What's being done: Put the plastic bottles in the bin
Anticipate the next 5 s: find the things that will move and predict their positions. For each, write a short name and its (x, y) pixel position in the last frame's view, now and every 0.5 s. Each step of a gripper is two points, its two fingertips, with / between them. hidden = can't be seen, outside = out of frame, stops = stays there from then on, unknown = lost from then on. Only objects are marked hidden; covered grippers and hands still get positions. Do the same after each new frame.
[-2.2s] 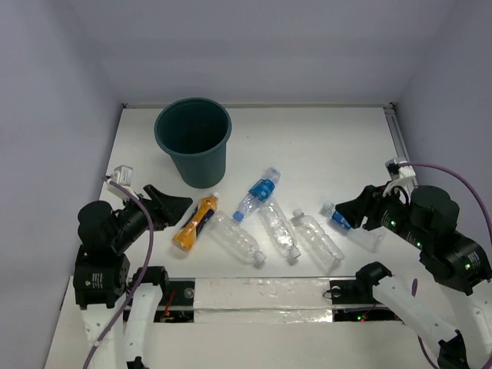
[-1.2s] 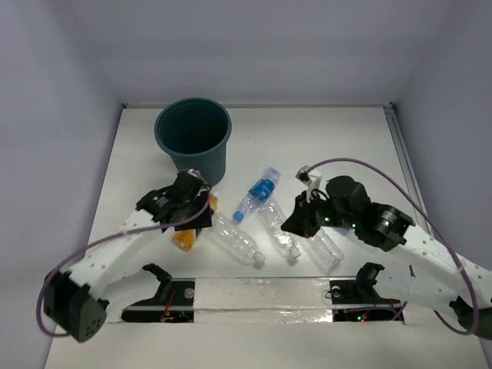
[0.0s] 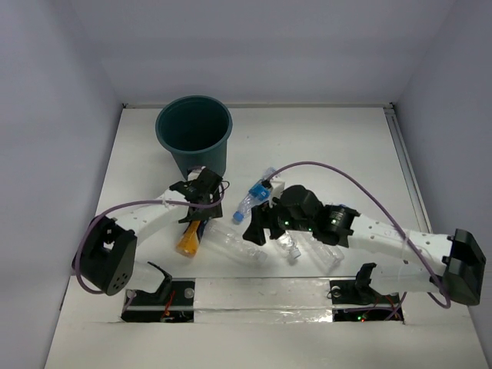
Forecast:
orange drink bottle: (197, 228) (197, 230) (192, 191) (180, 94) (178, 109) (201, 150) (202, 150) (206, 147) stops
clear plastic bottle: (234, 241) (241, 240) (247, 236) (244, 227) (234, 156) (215, 107) (196, 128) (194, 155) (196, 155) (196, 155) hidden
bottle with blue cap and light blue label: (258, 194) (258, 194) (258, 194) hidden (258, 194) (258, 194) (258, 194) (258, 194) (256, 193) (242, 174) (198, 113)
left gripper: (218, 218)/(182, 221) (211, 222)/(183, 225) (202, 186)/(180, 187) (187, 95)/(167, 89) (194, 97)/(167, 100) (195, 132)/(168, 130) (226, 189)/(211, 168) (264, 193)/(251, 172) (279, 182)/(251, 178) (259, 158)/(235, 156) (209, 84)/(189, 88)
right gripper: (244, 236)/(262, 244) (228, 229)/(244, 247) (221, 223)/(238, 243) (229, 227)/(248, 233) (219, 156)/(247, 175) (202, 92)/(222, 109) (216, 103)/(234, 119) (270, 157)/(287, 174) (287, 216)/(303, 227) (272, 221)/(291, 224) (258, 213)/(279, 208)

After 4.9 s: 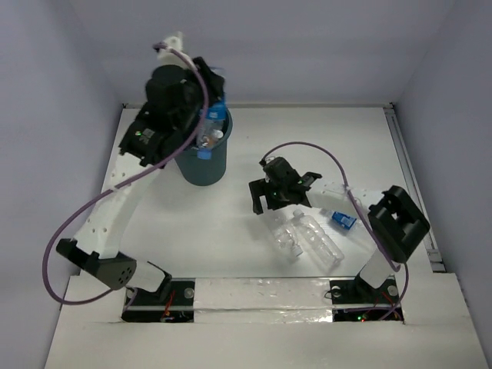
clear plastic bottle: hidden (196, 155) (196, 155) (191, 151) (185, 149) (186, 151) (186, 152) (186, 152) (186, 152) hidden hidden
bottle with blue cap and light blue label: (212, 115) (179, 116) (202, 132) (210, 141) (209, 133) (209, 131) (209, 131) (209, 131) (209, 131) hidden hidden
clear plastic bottle: (281, 227) (271, 203) (241, 145) (206, 121) (196, 145) (198, 153) (198, 154) (198, 154) (198, 154) hidden hidden
clear plastic bottle: (318, 238) (318, 238) (318, 238) (318, 238) (318, 238) (318, 238) (305, 239) (290, 239) (274, 230) (256, 192) (240, 141)
bottle with white cap and dark blue label: (354, 224) (354, 224) (354, 224) (354, 224) (354, 224) (354, 224) (355, 224) (356, 224) (358, 224) (351, 226) (338, 227)
left gripper: (224, 82)/(204, 86) (183, 90)/(161, 95) (193, 100)/(165, 107) (194, 145)/(167, 139) (243, 201)/(225, 180) (303, 230)/(293, 200) (308, 235)/(302, 205) (300, 235)/(296, 207) (285, 222)/(276, 195) (265, 182)/(250, 170) (247, 131)/(227, 142)
right gripper: (257, 213)/(280, 208) (248, 185)/(267, 184) (221, 115)/(240, 126) (197, 81)/(214, 96) (205, 86)/(223, 100) (298, 148)/(311, 164) (322, 180)/(343, 192) (324, 202)/(357, 208) (327, 211)/(363, 212) (328, 217)/(358, 214) (328, 214)/(351, 211)

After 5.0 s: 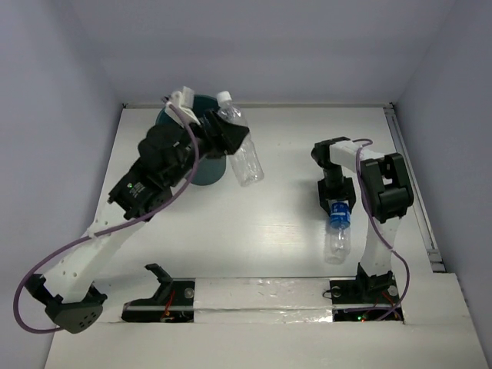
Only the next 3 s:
dark teal bin: (195, 138) (195, 138) (195, 138) (195, 138) (196, 139) (199, 142) (202, 146)
clear plastic bottle: (241, 141) (200, 112) (189, 113) (199, 127) (192, 130) (186, 126) (189, 126)
bottle with white cap and dark blue label: (338, 227) (324, 202) (285, 160) (232, 118) (207, 117) (210, 133) (219, 143)
left gripper: (248, 131)/(228, 142) (208, 102)/(188, 111) (189, 99)/(165, 104) (185, 102)/(157, 108) (180, 114)/(149, 120) (183, 135)/(153, 142) (176, 130)/(146, 142)
right gripper: (328, 214)/(351, 211) (316, 183)/(337, 185) (281, 137)/(302, 145) (232, 92)/(253, 105) (207, 92)/(225, 105) (201, 117)/(219, 123) (206, 112)/(228, 117)

